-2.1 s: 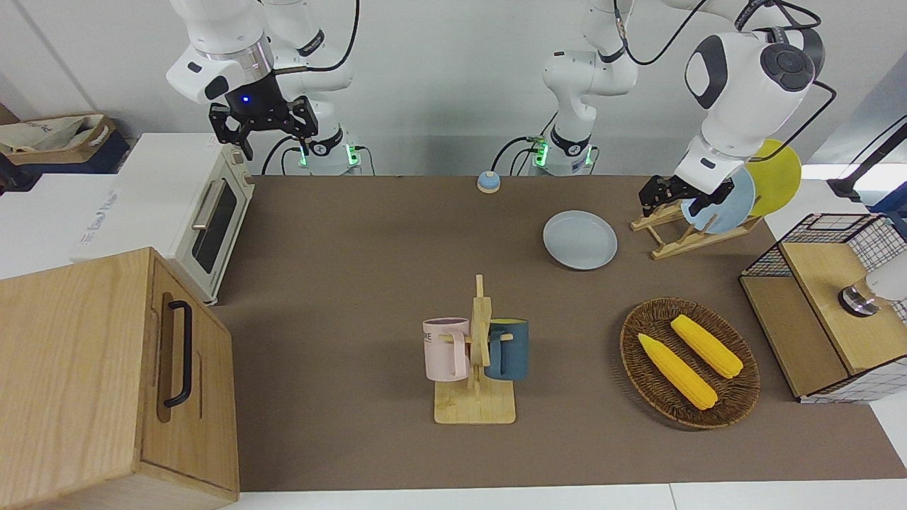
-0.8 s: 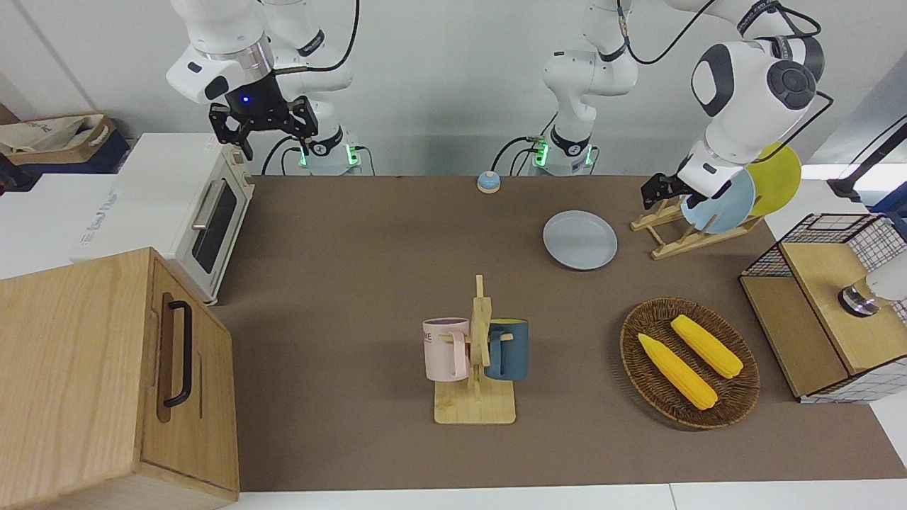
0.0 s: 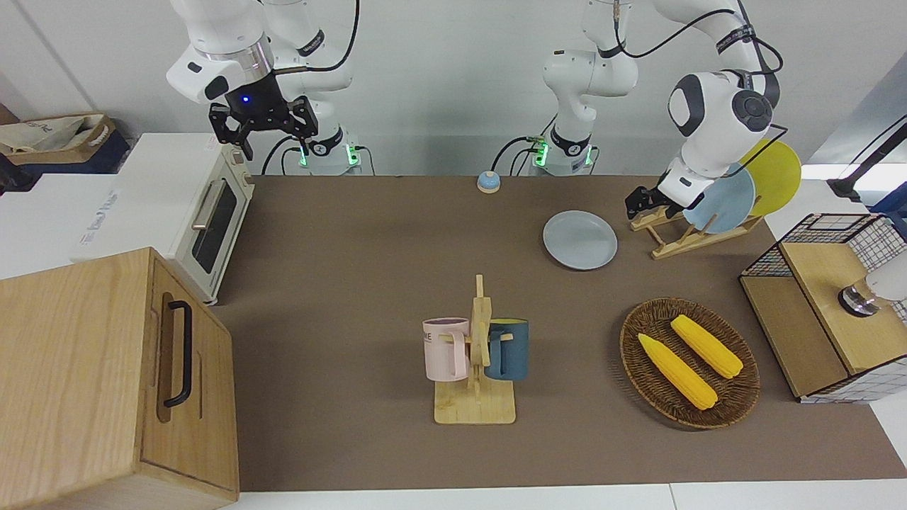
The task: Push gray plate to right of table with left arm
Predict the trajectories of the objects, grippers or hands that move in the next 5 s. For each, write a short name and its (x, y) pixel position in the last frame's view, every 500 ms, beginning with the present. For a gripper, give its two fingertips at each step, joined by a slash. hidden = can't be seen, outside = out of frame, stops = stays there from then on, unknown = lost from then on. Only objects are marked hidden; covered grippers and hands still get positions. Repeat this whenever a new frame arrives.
gray plate: (580, 239) (580, 239) (580, 239) (580, 239) (580, 239) (580, 239) (578, 241) (577, 242) (567, 243) (550, 243) (532, 244)
robot's left gripper: (631, 216)/(666, 215) (608, 222)/(642, 219) (604, 227)/(634, 224) (600, 232)/(628, 228) (598, 235)/(626, 231) (600, 237)/(620, 234) (609, 236)/(610, 236) (609, 236)/(610, 236) (604, 236)/(605, 236) (580, 235)/(581, 235) (561, 231)/(562, 231)

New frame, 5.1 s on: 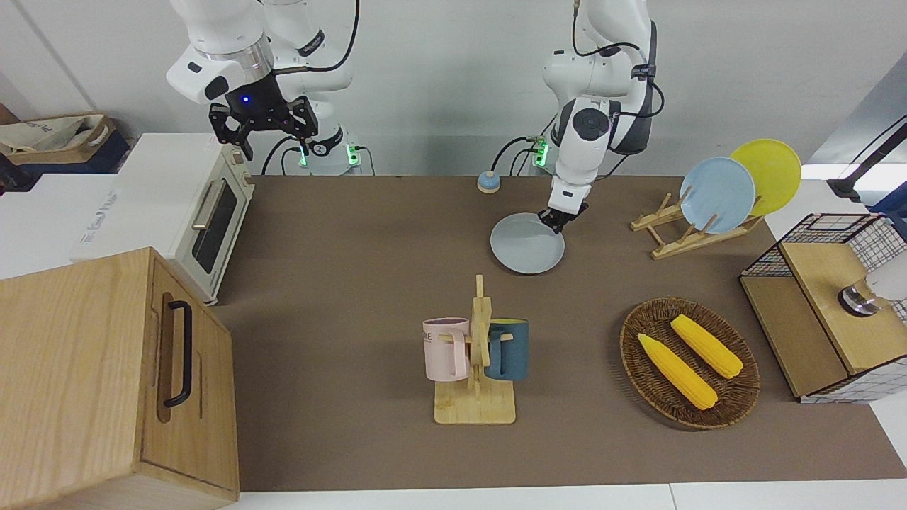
gray plate: (527, 244) (510, 246) (493, 248) (469, 249) (441, 250) (414, 251) (396, 253) (389, 256) stops
robot's left gripper: (557, 231)/(557, 231) (539, 234)/(540, 234) (521, 235)/(522, 234) (503, 235)/(504, 235) (473, 235)/(474, 234) (440, 234)/(441, 233) (421, 236)/(422, 236) (415, 237)/(416, 236) (408, 242)/(429, 229) (443, 248)/(473, 231) (522, 252)/(555, 233)

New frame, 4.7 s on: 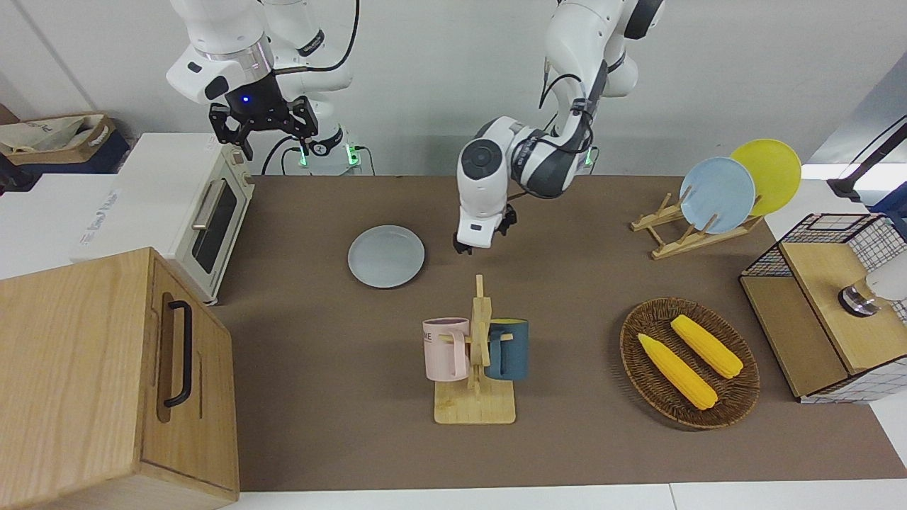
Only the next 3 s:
robot's left gripper: (473, 252)/(504, 234) (547, 253)/(582, 235) (625, 245)/(664, 234) (653, 220)/(694, 210) (668, 189)/(710, 183) (667, 198)/(710, 194) (675, 197)/(718, 195)

